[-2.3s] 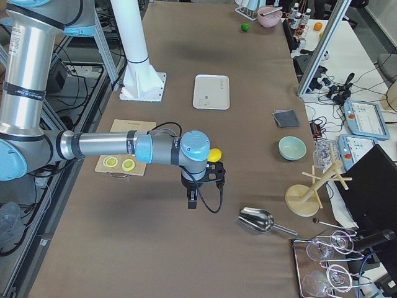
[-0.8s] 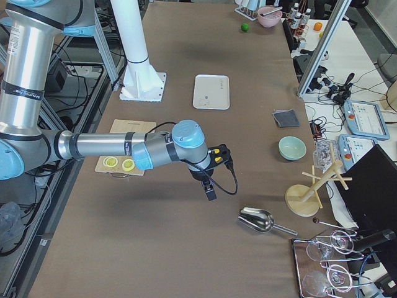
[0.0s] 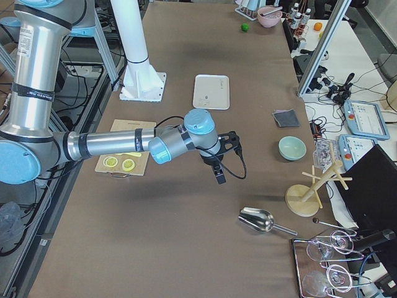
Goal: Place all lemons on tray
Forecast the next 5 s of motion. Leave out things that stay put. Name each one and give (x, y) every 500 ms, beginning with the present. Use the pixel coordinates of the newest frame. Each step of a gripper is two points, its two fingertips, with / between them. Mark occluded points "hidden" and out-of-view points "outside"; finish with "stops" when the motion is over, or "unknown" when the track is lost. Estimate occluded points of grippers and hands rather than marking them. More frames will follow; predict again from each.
green lime: (245, 27) (245, 27) (245, 27) (245, 27) (245, 27) (245, 27) (249, 26) (249, 28) (240, 40) (230, 55) (221, 71)
robot's left gripper: outside/(234, 4) (244, 13)/(238, 19) (246, 23)/(240, 30) (246, 24)/(239, 31) (245, 25)/(238, 32) (243, 28)/(238, 34) (246, 30)/(243, 33) (248, 30)/(246, 33) (237, 44)/(236, 46) (223, 64)/(223, 66) (215, 78)/(215, 80)
robot's right gripper: (216, 163)/(223, 181) (218, 155)/(223, 173) stops

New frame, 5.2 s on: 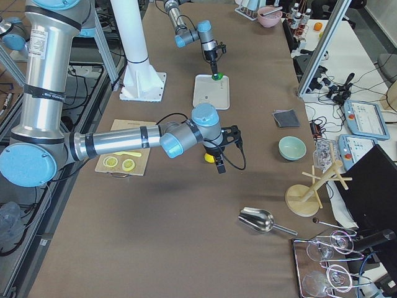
yellow lemon: (213, 155) (213, 155) (213, 155) (213, 155) (213, 155) (213, 155) (214, 143) (215, 120) (217, 100) stops
robot's left gripper: (215, 79)/(215, 82) (217, 75)/(216, 79) (226, 56)/(223, 61) (235, 36)/(230, 41) stops
robot's right gripper: (218, 153)/(223, 171) (218, 153)/(223, 170) (219, 146)/(224, 163) (215, 141)/(222, 155) (207, 145)/(215, 158) (209, 148)/(216, 161) (212, 148)/(217, 157) (218, 124)/(220, 132) (217, 97)/(217, 105) (217, 90)/(216, 98) (218, 87)/(217, 97)

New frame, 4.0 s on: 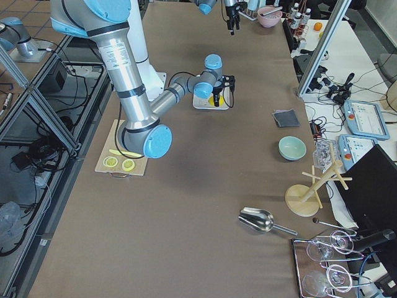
robot's left gripper: (236, 34)/(231, 39) (236, 34)/(231, 39) (235, 34)/(230, 39) (235, 34)/(230, 39) (239, 23)/(233, 28) (242, 4)/(236, 9) outside/(229, 3) outside outside outside outside
robot's right gripper: (217, 98)/(217, 107) (217, 90)/(216, 98) (217, 87)/(216, 97) (223, 84)/(223, 96) (236, 96)/(238, 109) (238, 130)/(243, 145) (224, 165)/(231, 183) (194, 198)/(201, 220) (193, 205)/(199, 227) (206, 184)/(209, 205) (203, 183)/(205, 204)

